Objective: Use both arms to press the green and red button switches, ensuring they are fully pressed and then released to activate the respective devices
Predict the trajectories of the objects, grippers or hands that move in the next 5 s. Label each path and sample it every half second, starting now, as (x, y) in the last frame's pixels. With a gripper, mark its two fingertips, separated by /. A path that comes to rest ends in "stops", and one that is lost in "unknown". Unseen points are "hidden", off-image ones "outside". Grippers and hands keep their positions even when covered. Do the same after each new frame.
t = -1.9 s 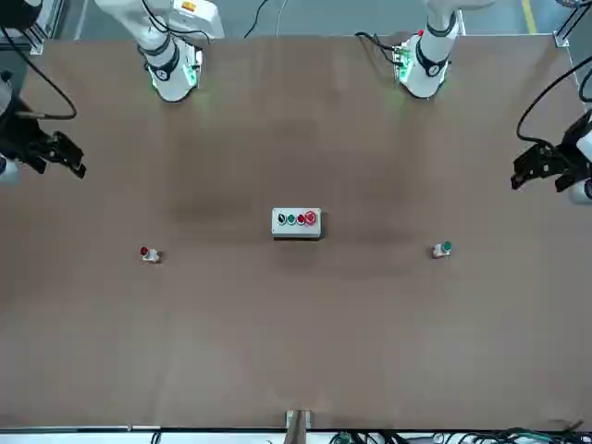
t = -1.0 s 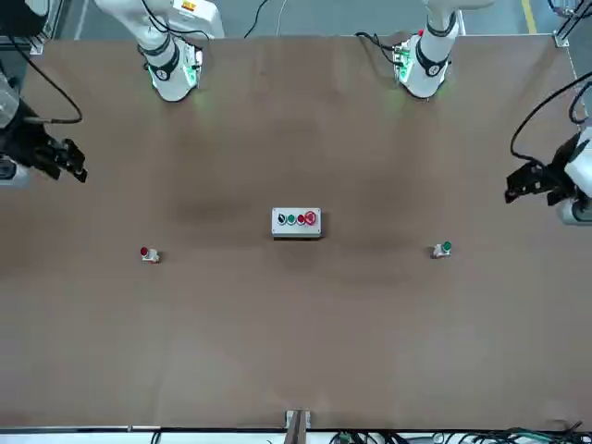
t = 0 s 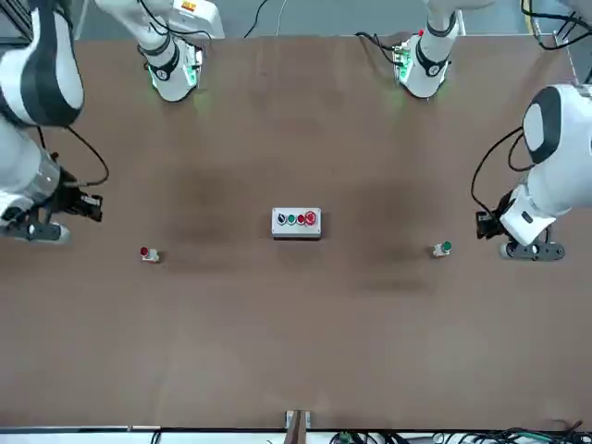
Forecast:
left gripper: (99, 220)/(101, 214) (114, 236)/(117, 229) (128, 244)/(131, 237) (136, 244)/(139, 238) (141, 246)/(144, 241) (144, 251)/(146, 247) (145, 254)/(147, 249) stops
right gripper: (479, 238)/(477, 231) (477, 235)/(475, 228) (467, 235)/(463, 228) (459, 239)/(455, 233) (453, 245)/(449, 240) (449, 248)/(446, 243) stops

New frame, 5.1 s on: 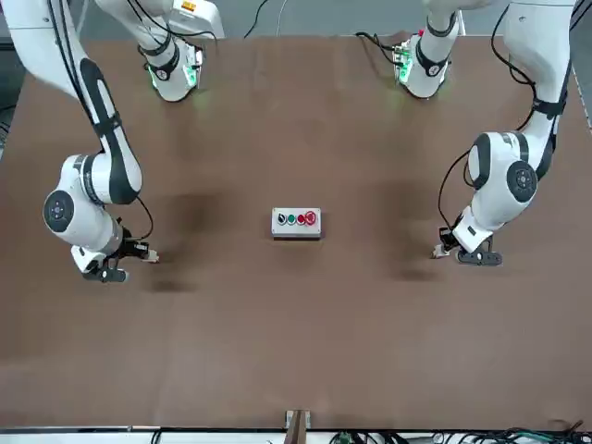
left gripper: (147, 257)/(149, 252) (147, 257)/(149, 252) (147, 257)/(149, 252) (147, 256)/(149, 250) (147, 255)/(149, 249) (146, 254)/(148, 248) (146, 254)/(147, 248) (144, 254)/(146, 248) (138, 250)/(140, 244) (132, 247)/(134, 241) (122, 238)/(125, 232)
right gripper: (447, 250)/(443, 244) (447, 251)/(443, 245) (447, 247)/(443, 242) (449, 248)/(446, 242) (463, 240)/(460, 234) (483, 229)/(481, 222) (497, 223)/(494, 215) (508, 214)/(505, 206) (509, 200)/(507, 192) (510, 186)/(508, 177) (510, 174)/(509, 166)

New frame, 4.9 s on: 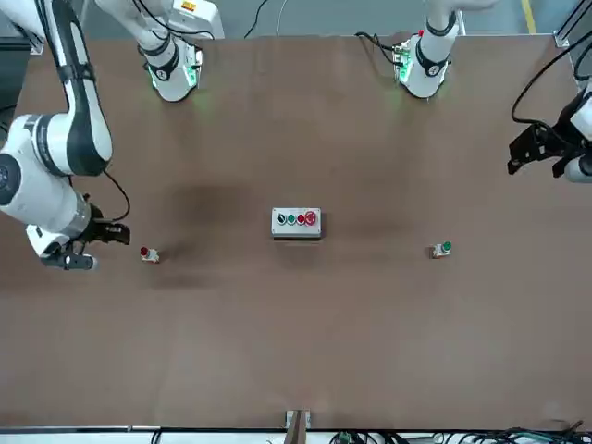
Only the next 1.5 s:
left gripper: (127, 244)/(130, 238) (102, 214)/(105, 207) (77, 184)/(80, 177) (52, 154)/(56, 146)

